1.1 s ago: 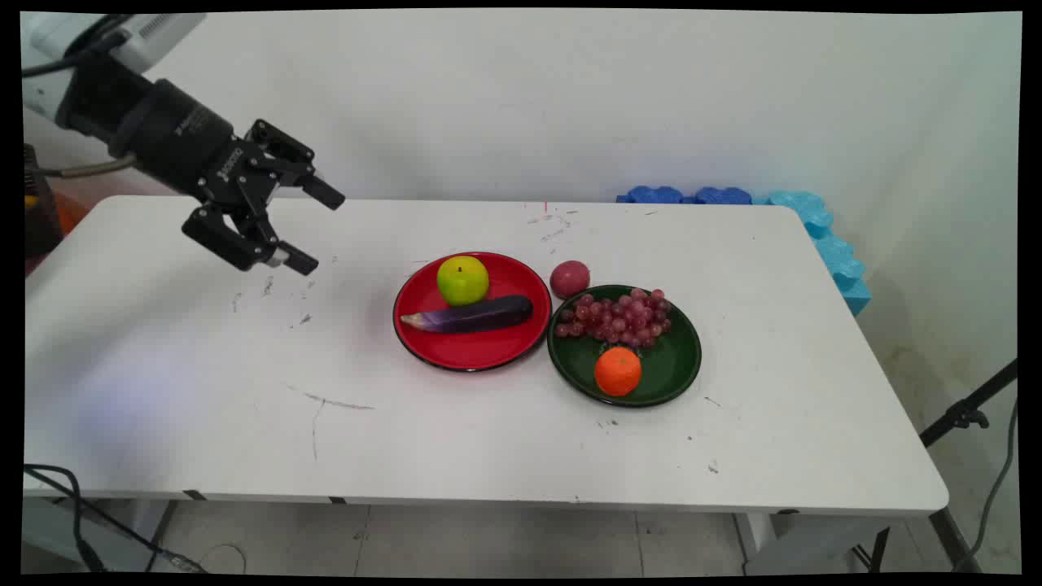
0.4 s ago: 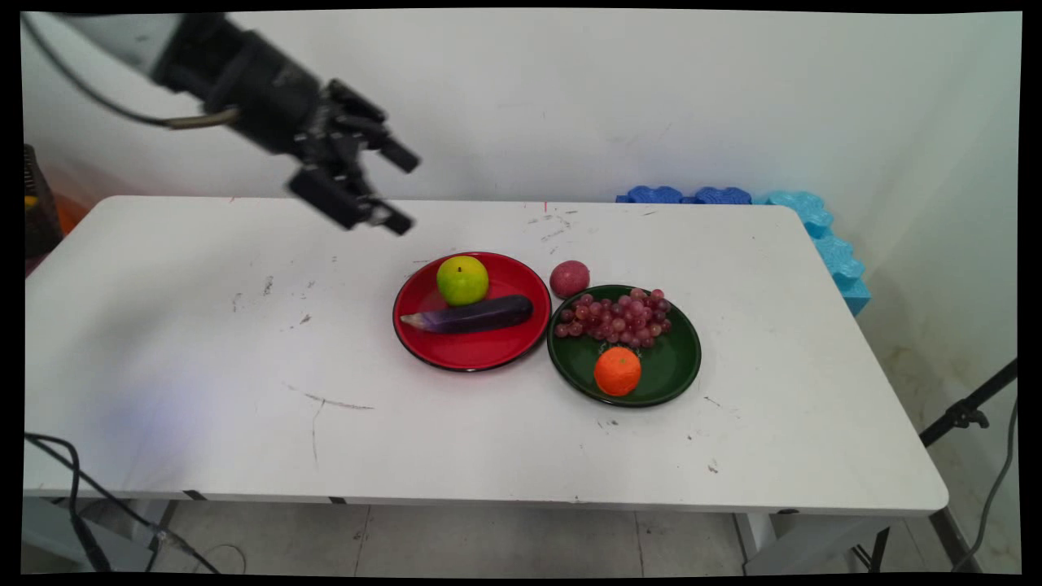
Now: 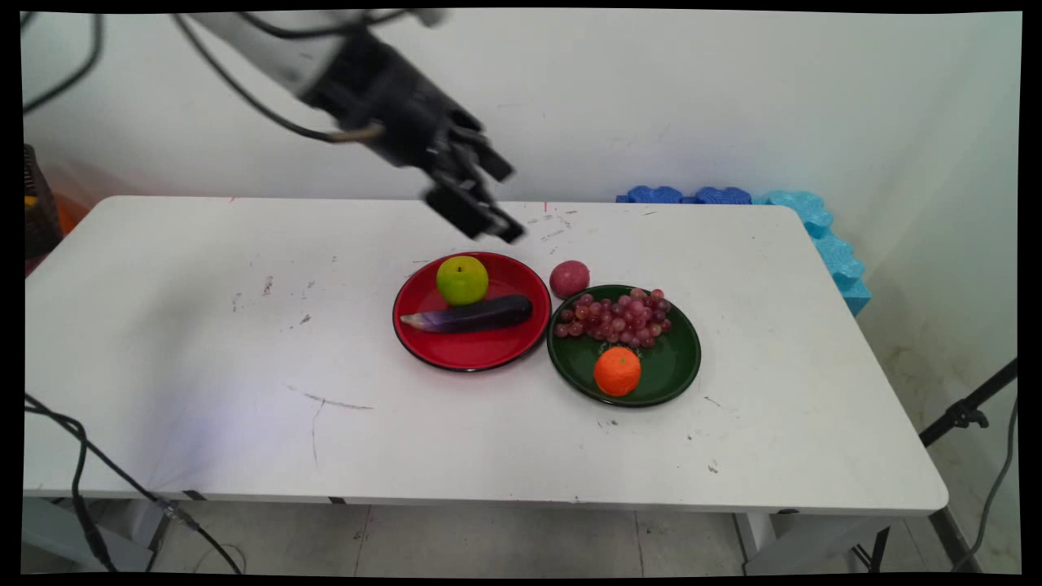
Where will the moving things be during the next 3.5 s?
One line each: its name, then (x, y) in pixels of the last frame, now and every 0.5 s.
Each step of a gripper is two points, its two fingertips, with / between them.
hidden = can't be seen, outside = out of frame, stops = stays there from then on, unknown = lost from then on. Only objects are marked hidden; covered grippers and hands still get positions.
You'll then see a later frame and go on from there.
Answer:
orange: (617, 371) (617, 371) (617, 371) (617, 371) (619, 365) (630, 347) (635, 316) (591, 308)
robot gripper: (519, 238)/(510, 176) (598, 295)/(583, 235) (619, 348)/(613, 296) (626, 379)/(623, 335) (630, 381)/(628, 348) (645, 361)/(641, 330) (651, 333)/(646, 298) (604, 327)/(601, 291)

